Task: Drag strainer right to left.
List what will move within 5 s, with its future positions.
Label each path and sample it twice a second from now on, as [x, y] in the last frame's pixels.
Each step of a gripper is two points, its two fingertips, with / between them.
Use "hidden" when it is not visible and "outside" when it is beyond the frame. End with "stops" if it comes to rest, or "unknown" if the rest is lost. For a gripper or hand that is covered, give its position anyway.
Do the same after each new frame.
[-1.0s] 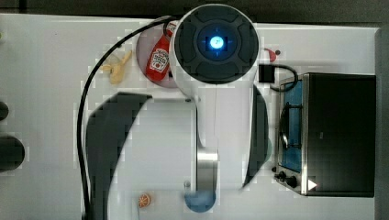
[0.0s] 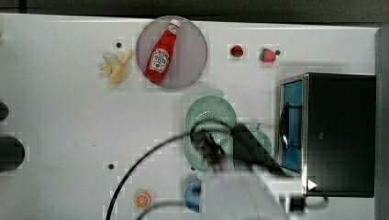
green oval strainer: [211, 134] [211, 134] [211, 134] [208, 132] [205, 130] [184, 129] [157, 138] [138, 137] [121, 132] [103, 131] [91, 130]
gripper: [234, 171]/[208, 138] [217, 163]/[205, 136] [203, 144]/[197, 119] [195, 140]/[191, 116] [187, 139]/[185, 115] [165, 140]/[163, 116] [135, 148]/[134, 124] [115, 144]/[115, 119] [103, 143]/[104, 118] [81, 139]/[83, 115] [71, 139]/[72, 114]

